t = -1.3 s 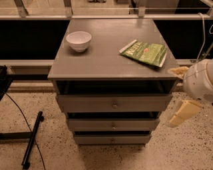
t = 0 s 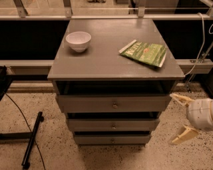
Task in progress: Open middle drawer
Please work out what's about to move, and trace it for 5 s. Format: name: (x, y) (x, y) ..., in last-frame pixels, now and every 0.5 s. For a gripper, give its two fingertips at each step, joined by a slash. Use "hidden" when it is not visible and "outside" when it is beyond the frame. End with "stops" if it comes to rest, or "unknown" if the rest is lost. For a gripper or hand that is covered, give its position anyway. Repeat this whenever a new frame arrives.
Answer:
robot gripper: (170, 95)/(170, 143) (168, 96)/(169, 144) (157, 102)/(156, 146) (151, 108)/(151, 149) (147, 111)/(149, 149) (144, 112)/(149, 150) (143, 116)/(149, 153) (141, 119)/(148, 153) (140, 117)/(146, 149) (138, 114)/(145, 145) (138, 112)/(144, 142)

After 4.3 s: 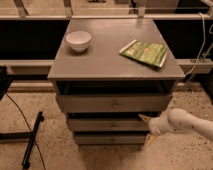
robot gripper: (139, 115)/(145, 146) (138, 112)/(144, 143) (139, 113)/(143, 140) (139, 115)/(142, 140) (137, 118)/(141, 142) (138, 124)/(143, 148) (137, 125)/(145, 152) (135, 117)/(143, 149) (135, 114)/(142, 146) (137, 116)/(141, 143) (138, 117)/(141, 141)

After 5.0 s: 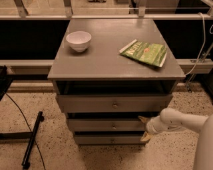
gray wooden drawer: (113, 123) (113, 123) (113, 124) (113, 124) (113, 124) (113, 124) (113, 124) (113, 124) (113, 125) (113, 129) (113, 130)
robot gripper: (138, 117)/(141, 141) (139, 120)/(143, 144) (138, 123)/(147, 153) (137, 122)/(147, 158) (136, 120)/(145, 154) (135, 118)/(144, 151) (137, 116)/(144, 147) (138, 118)/(142, 144) (138, 120)/(141, 142) (140, 130)/(145, 151) (142, 134)/(150, 157)

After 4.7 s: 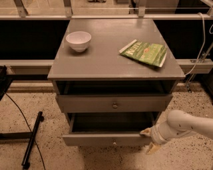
gray wooden drawer: (113, 130) (113, 130) (113, 130) (113, 130) (113, 130) (113, 131) (113, 131) (114, 134) (114, 137) (114, 139) (114, 139)
robot gripper: (140, 133)/(147, 154) (142, 134)/(151, 159) (141, 133)/(152, 160) (139, 128)/(152, 161) (138, 128)/(151, 162) (137, 130)/(150, 162) (138, 132)/(148, 160) (139, 137)/(150, 162) (140, 138)/(152, 163) (140, 138)/(150, 157) (138, 139)/(140, 141)

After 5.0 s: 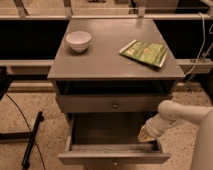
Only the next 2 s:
robot gripper: (138, 139)/(140, 141) (138, 145)/(139, 148) (138, 150)/(140, 153) (140, 153)/(142, 156) (142, 154)/(144, 156)

